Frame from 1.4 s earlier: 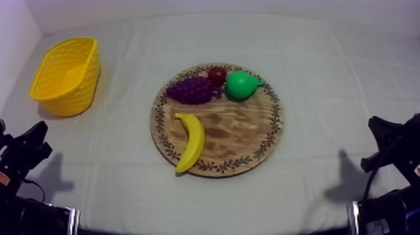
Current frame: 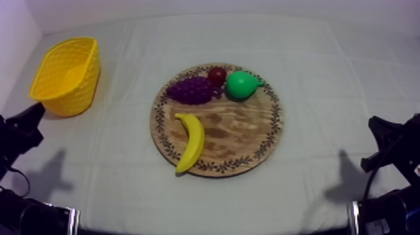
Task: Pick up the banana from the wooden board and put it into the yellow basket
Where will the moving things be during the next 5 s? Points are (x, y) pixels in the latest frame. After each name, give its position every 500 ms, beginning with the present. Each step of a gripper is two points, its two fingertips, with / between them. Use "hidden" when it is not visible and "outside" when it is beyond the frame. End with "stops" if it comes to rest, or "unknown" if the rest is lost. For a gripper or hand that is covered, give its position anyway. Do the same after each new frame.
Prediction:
yellow banana: (193, 142) (193, 142) (193, 142) (193, 142) (193, 142) (193, 142) (193, 142) (193, 142) (196, 142) (202, 139) (191, 104)
robot's left gripper: (43, 107)/(43, 107) (33, 47)/(33, 47) (99, 48)/(99, 48) (140, 109)/(140, 109) (159, 140)/(159, 140) (161, 138)/(168, 138) (147, 136)/(175, 137) (159, 136)/(183, 139) (181, 145)/(203, 151) (190, 151)/(209, 157) (191, 124)/(207, 127)

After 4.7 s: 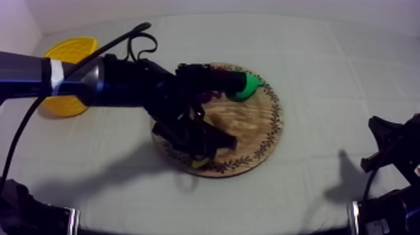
yellow banana: (205, 137) (182, 82) (95, 47) (71, 66) (59, 81) (65, 89) stops
robot's left gripper: (197, 147)/(212, 151) (174, 94)/(190, 96) (92, 60)/(107, 57) (49, 71)/(61, 65) (59, 84)/(70, 79) (65, 86)/(79, 81) (62, 66)/(66, 65) (38, 58)/(38, 58) (27, 94)/(28, 94) (41, 125)/(41, 125) (42, 125)/(42, 125)

